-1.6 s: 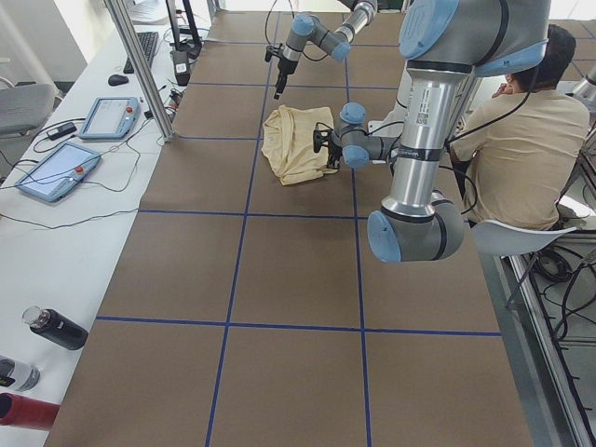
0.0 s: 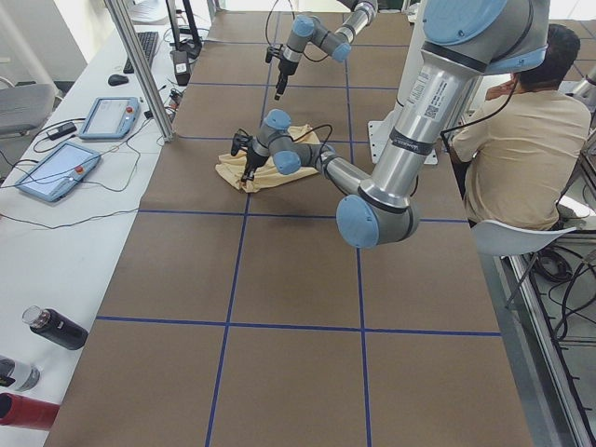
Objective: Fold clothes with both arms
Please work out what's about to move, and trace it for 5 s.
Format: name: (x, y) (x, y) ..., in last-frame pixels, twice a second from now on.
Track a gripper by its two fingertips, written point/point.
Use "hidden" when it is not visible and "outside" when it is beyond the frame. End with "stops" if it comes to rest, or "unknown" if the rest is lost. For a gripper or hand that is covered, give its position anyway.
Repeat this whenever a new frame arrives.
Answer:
pale yellow shirt: (272, 160) (260, 159) (256, 161) (254, 162) (254, 162) (254, 162) (254, 162) (257, 160) (262, 156) (268, 151) (271, 149)
robot's left gripper: (236, 178)/(236, 178) (210, 163)/(210, 163) (199, 165)/(201, 162) (197, 168)/(205, 151) (201, 174)/(210, 156) (201, 174)/(210, 156) (201, 175)/(210, 158) (202, 176)/(211, 158) (202, 174)/(211, 157) stops
robot's right gripper: (276, 100)/(277, 89) (278, 101)/(279, 91) (279, 103)/(280, 93) (279, 110)/(282, 100) (282, 126)/(288, 118) (284, 135)/(288, 129) (286, 137)/(290, 131) (287, 137)/(290, 133) (288, 134)/(288, 134) (297, 123)/(297, 123) (312, 116)/(312, 116)

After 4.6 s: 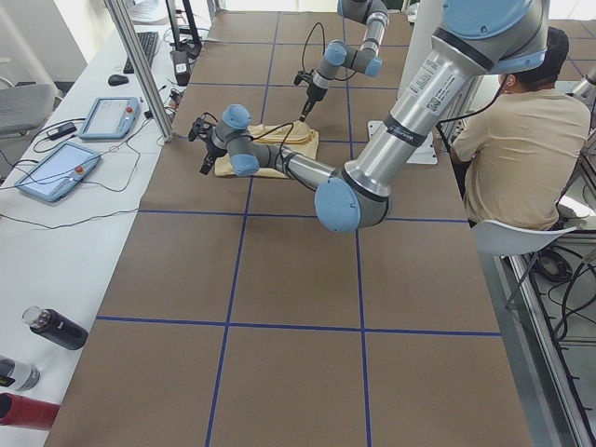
robot's left gripper: (203, 172)/(212, 154) (203, 171)/(212, 153) (204, 172)/(213, 153) (206, 173)/(216, 155) (214, 179)/(223, 160) (215, 179)/(224, 160) (215, 179)/(224, 160) (215, 179)/(224, 160) (215, 178)/(224, 160) (218, 174)/(227, 155) (251, 169)/(255, 148)
robot's right gripper: (300, 122)/(300, 121) (313, 116)/(313, 116) (311, 115)/(311, 114) (305, 121)/(307, 111) (301, 136)/(302, 121) (303, 137)/(302, 120) (304, 139)/(303, 122) (303, 136)/(302, 118) (305, 116)/(302, 98) (302, 108)/(300, 92) (301, 107)/(302, 97)

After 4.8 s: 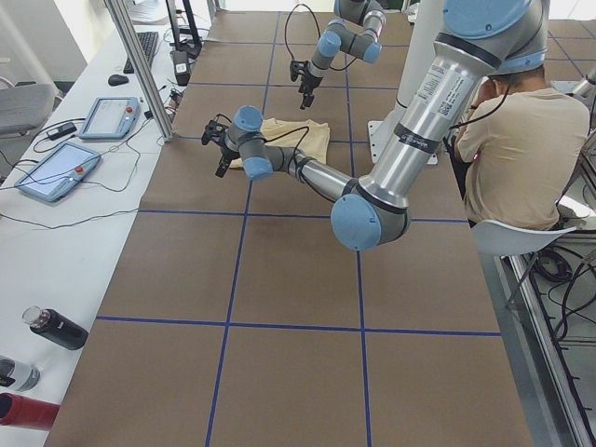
robot's left gripper: (236, 170)/(242, 150) (287, 170)/(288, 149) (316, 173)/(313, 154) (321, 174)/(319, 159) (322, 169)/(321, 162) (322, 164)/(321, 163) stops
robot's right gripper: (300, 109)/(301, 98) (302, 105)/(304, 96) (302, 105)/(304, 96) (302, 105)/(304, 96) (302, 105)/(305, 96) (306, 109)/(308, 100) (313, 120)/(317, 112) (312, 125)/(316, 118) (311, 127)/(314, 122) stops

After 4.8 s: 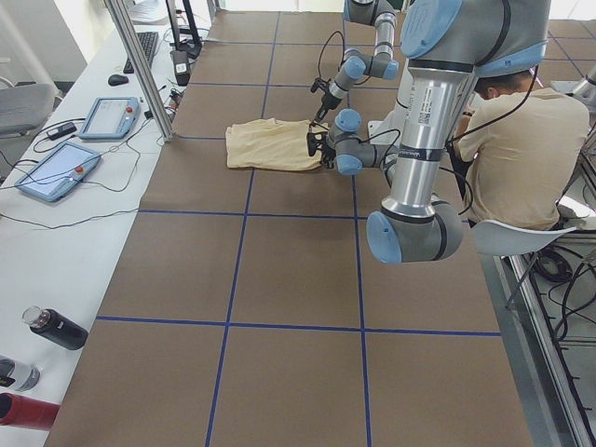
pale yellow shirt: (277, 145) (277, 143) (284, 141) (296, 139) (303, 138) (298, 142) (293, 145) (289, 146) (285, 147) stops
robot's left gripper: (321, 163)/(321, 162) (322, 157)/(322, 156) (329, 137)/(329, 136) (346, 118)/(346, 117) (341, 127)/(341, 127) (319, 137)/(319, 136) (292, 146)/(291, 146) (272, 156)/(272, 155) (260, 160)/(261, 147) (252, 161)/(258, 143) (252, 161)/(258, 143)
robot's right gripper: (312, 126)/(313, 125) (313, 123)/(313, 123) (320, 111)/(320, 111) (333, 95)/(333, 95) (324, 102)/(324, 102) (301, 105)/(301, 105) (286, 110)/(286, 110) (277, 115)/(277, 115) (270, 115)/(272, 109) (277, 125)/(280, 114) (279, 131)/(281, 120)

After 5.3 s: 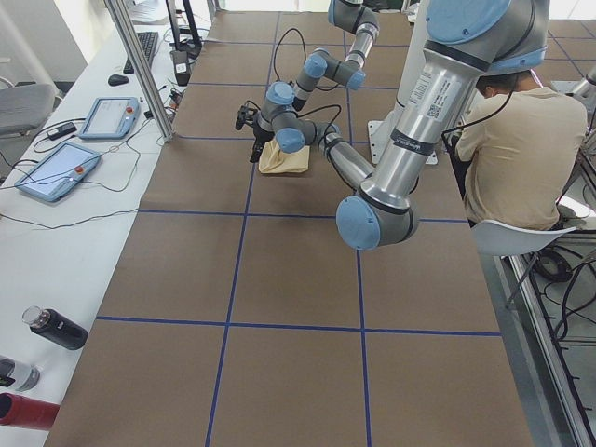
robot's left gripper: (252, 161)/(258, 143) (252, 161)/(257, 143) (252, 161)/(257, 143) (252, 161)/(257, 143) (255, 153)/(263, 135) (254, 161)/(266, 145) (238, 220)/(257, 201) (258, 292)/(272, 264) (298, 319)/(306, 286) (319, 332)/(324, 297) (312, 329)/(317, 295)
robot's right gripper: (280, 132)/(281, 124) (275, 125)/(275, 125) (259, 123)/(259, 123) (246, 125)/(246, 122) (238, 110)/(241, 100) (256, 62)/(256, 51) (282, 20)/(279, 11) (310, 7)/outside (315, 6)/outside stops

